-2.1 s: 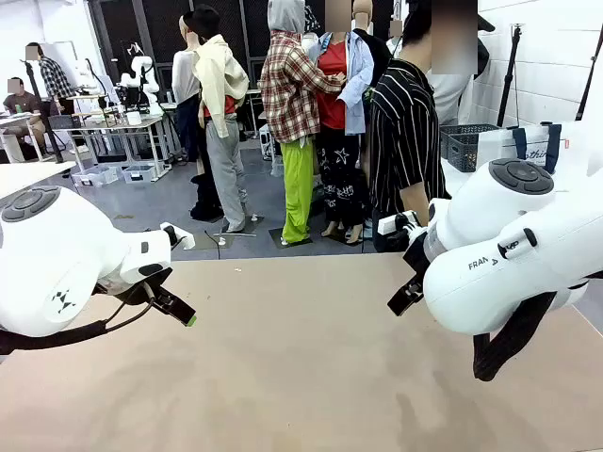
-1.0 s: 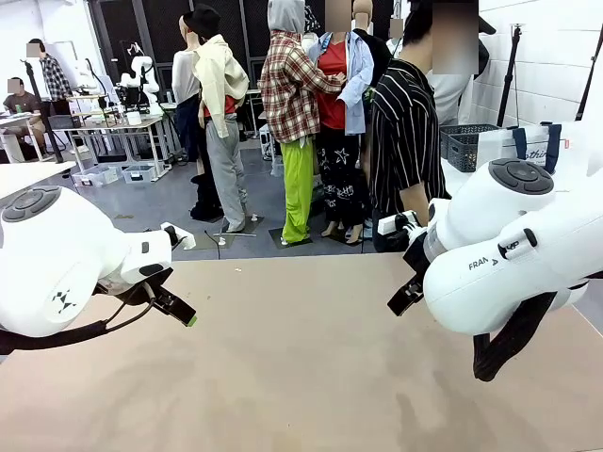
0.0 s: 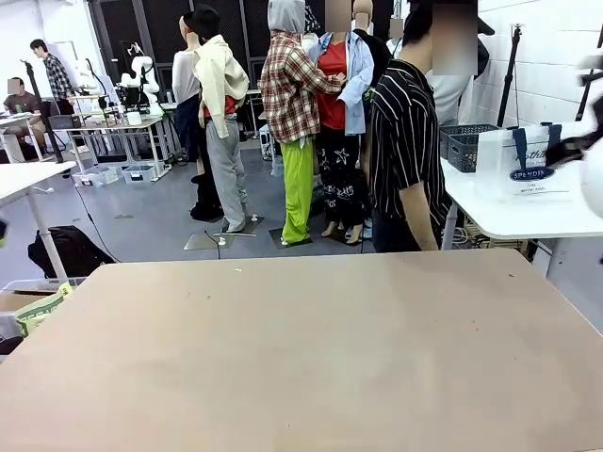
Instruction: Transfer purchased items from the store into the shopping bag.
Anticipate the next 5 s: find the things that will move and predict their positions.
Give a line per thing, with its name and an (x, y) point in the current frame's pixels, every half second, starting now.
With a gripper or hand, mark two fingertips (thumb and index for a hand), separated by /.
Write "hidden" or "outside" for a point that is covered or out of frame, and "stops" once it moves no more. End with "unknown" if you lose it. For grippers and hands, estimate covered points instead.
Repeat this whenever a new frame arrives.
white shopping bag with navy handles: (529, 162) (529, 162) (529, 162) (529, 162) (513, 152) (493, 140) (472, 129) (386, 137) (312, 155) (279, 179) (260, 205)
hand on the left: outside outside outside (484, 167)/(501, 169) (464, 160)/(480, 161) (438, 151)/(454, 150) (412, 142)/(427, 140) (344, 146)/(351, 145) (308, 163)/(297, 160) (297, 178)/(277, 175) (287, 189)/(270, 188)
hand on the right: outside outside outside outside outside outside (430, 234)/(432, 240) (404, 236)/(408, 243) (382, 246)/(388, 253) outside outside
robot's left gripper: (10, 241)/outside outside outside stops
robot's right gripper: (600, 147)/(544, 162) outside outside stops

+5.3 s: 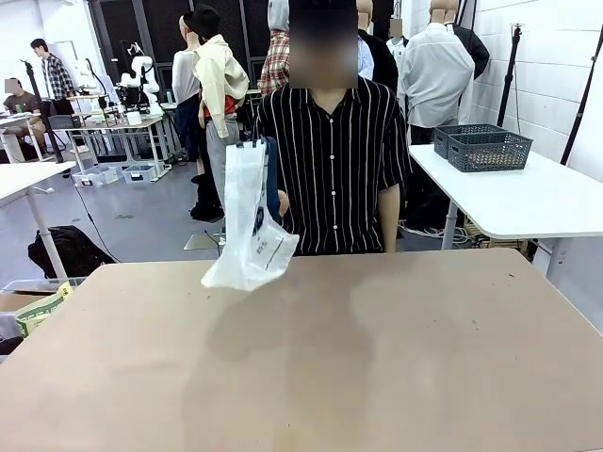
white shopping bag with navy handles: (249, 220) (257, 265) (262, 292) stops
hand on the left: (281, 195)/(266, 196) (285, 224)/(270, 224) outside outside outside outside outside outside outside (387, 254)/(386, 266) outside
robot's left gripper: outside outside outside outside outside outside (87, 197)/(45, 203) (131, 192)/(94, 196) (176, 184)/(142, 191) (256, 185)/(228, 193) (265, 187)/(238, 196)
robot's right gripper: outside outside outside outside outside outside (533, 158)/(486, 164) (475, 173)/(434, 183) (443, 192)/(400, 198) (360, 201)/(318, 192) (346, 215)/(304, 206)

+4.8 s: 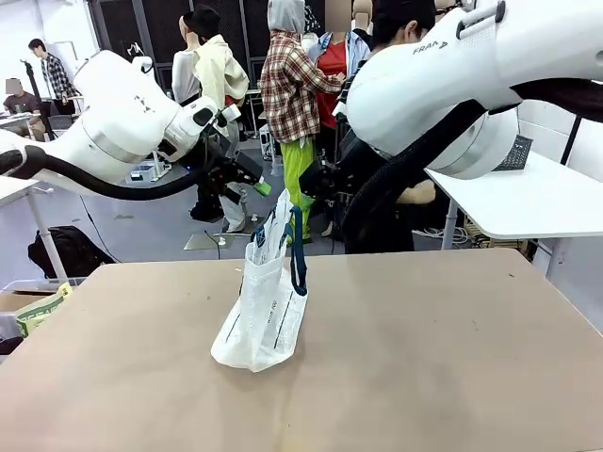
white shopping bag with navy handles: (262, 292) (262, 292) (262, 292) (262, 292) (262, 292) (263, 289) (262, 280) (255, 264) (239, 258) (229, 264) (229, 282)
dark gray plastic basket: (489, 152) (489, 152) (489, 152) (488, 153) (485, 157) (479, 156) (467, 155) (442, 169) (409, 189) (396, 213) (409, 243)
brown spiral notebook: hidden hidden hidden hidden hidden hidden hidden (444, 178) (408, 200) (389, 225) (393, 250)
hand on the left: outside (477, 155)/(488, 154) (478, 145)/(495, 150) (478, 140)/(498, 150) (472, 143)/(494, 152) (460, 141)/(483, 149) (451, 137)/(472, 147) outside outside outside (357, 200)/(355, 214)
hand on the right: outside outside outside outside outside outside outside outside outside (412, 173)/(426, 184) (427, 194)/(443, 207)
robot's left gripper: (268, 192)/(241, 201) (273, 200)/(246, 208) (281, 210)/(253, 217) (281, 215)/(253, 222) (279, 224)/(258, 229) (272, 228)/(264, 230) (262, 227)/(261, 227) (216, 221)/(216, 221) (172, 227)/(172, 227) (165, 234)/(164, 235) (182, 244)/(181, 244)
robot's right gripper: (345, 217)/(303, 208) (338, 221)/(296, 213) (317, 237)/(276, 225) (311, 251)/(271, 238) (304, 254)/(275, 245) (289, 254)/(281, 251) (295, 252)/(294, 251) (313, 246)/(312, 246) (312, 244)/(311, 244) (300, 248)/(299, 248) (287, 262)/(285, 262)

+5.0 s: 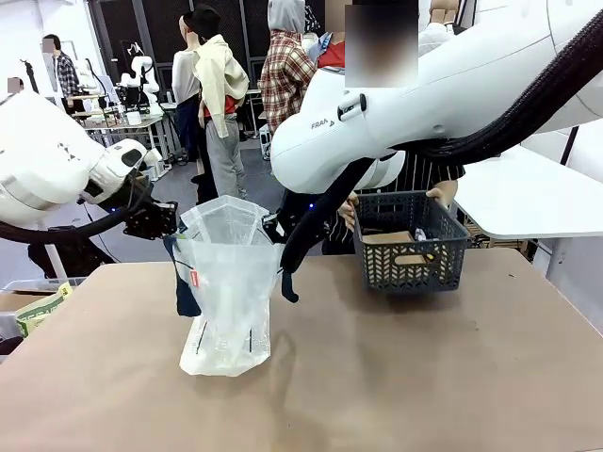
dark gray plastic basket: (409, 243) (411, 285) (412, 290) stops
brown spiral notebook: (393, 250) (391, 294) (391, 299) (391, 299) (391, 299) (391, 299) (389, 294) (370, 247) (303, 176) (235, 187) (233, 245)
yellow utility knife: (432, 256) (445, 297) (445, 303) stops
white and blue marker: (420, 236) (421, 270) (422, 277) stops
hand on the left: (357, 200)/(355, 214) (351, 231)/(347, 247) (354, 237)/(353, 249) (354, 237)/(353, 249) (354, 236)/(355, 249) (370, 264)/(391, 275) (373, 270)/(399, 281) (366, 256)/(383, 270) outside (232, 148)/(223, 158) (228, 203)/(218, 214)
hand on the right: (427, 194)/(443, 207) (428, 226)/(449, 243) (431, 234)/(451, 250) stops

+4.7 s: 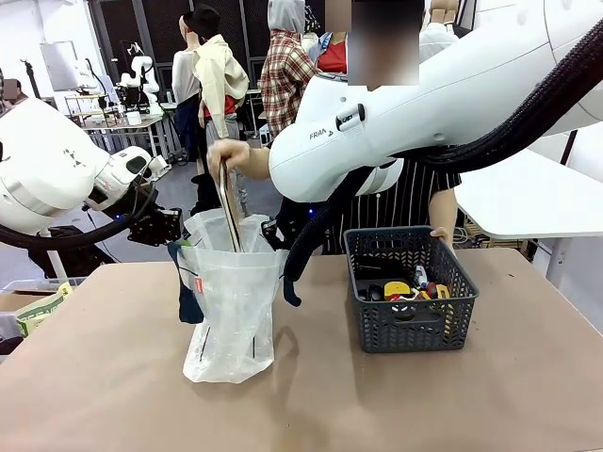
brown spiral notebook: (231, 209) (234, 268) (235, 307) hidden hidden hidden hidden hidden hidden hidden hidden
yellow utility knife: (445, 303) (445, 303) (445, 303) (445, 303) (445, 303) (443, 299) (432, 281) (430, 272) (424, 246) (419, 220) hidden
red and black handled screwdriver: (432, 292) (432, 292) (432, 292) (432, 292) hidden hidden (430, 285) (431, 281) (422, 250) (413, 220) hidden
white and blue marker: (422, 277) (422, 277) (422, 277) (422, 277) hidden hidden (423, 279) (423, 273) (423, 240) (423, 206) hidden
hand on the left: (227, 167)/(218, 180) (228, 228)/(218, 236) (251, 214)/(227, 233) (342, 251)/(345, 264) (411, 288)/(427, 298) (421, 297)/(435, 304) (410, 287)/(422, 292) (414, 282)/(422, 292) (414, 246)/(419, 262) (414, 211)/(416, 233) outside

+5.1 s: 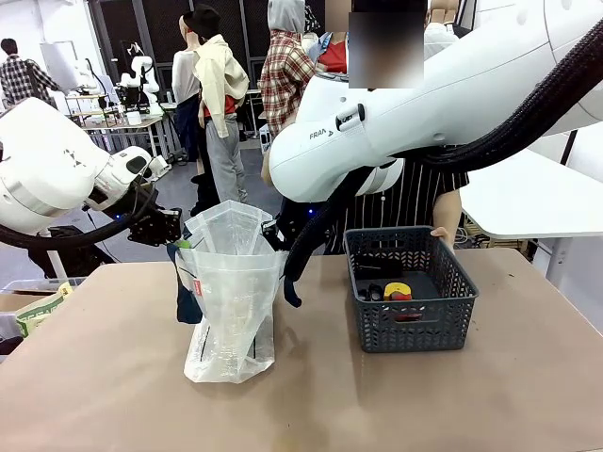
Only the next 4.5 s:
small red tool: (402, 304) (402, 304) (402, 304) (402, 304) (397, 291) (383, 257) (369, 223) hidden hidden hidden
hand on the left: outside (238, 205)/(219, 206) (276, 216)/(268, 217) (323, 229)/(330, 230) (353, 234)/(368, 234) (356, 227)/(371, 226) (359, 220)/(374, 218) (337, 214)/(345, 215) (300, 209)/(296, 215) (262, 203)/(247, 215)

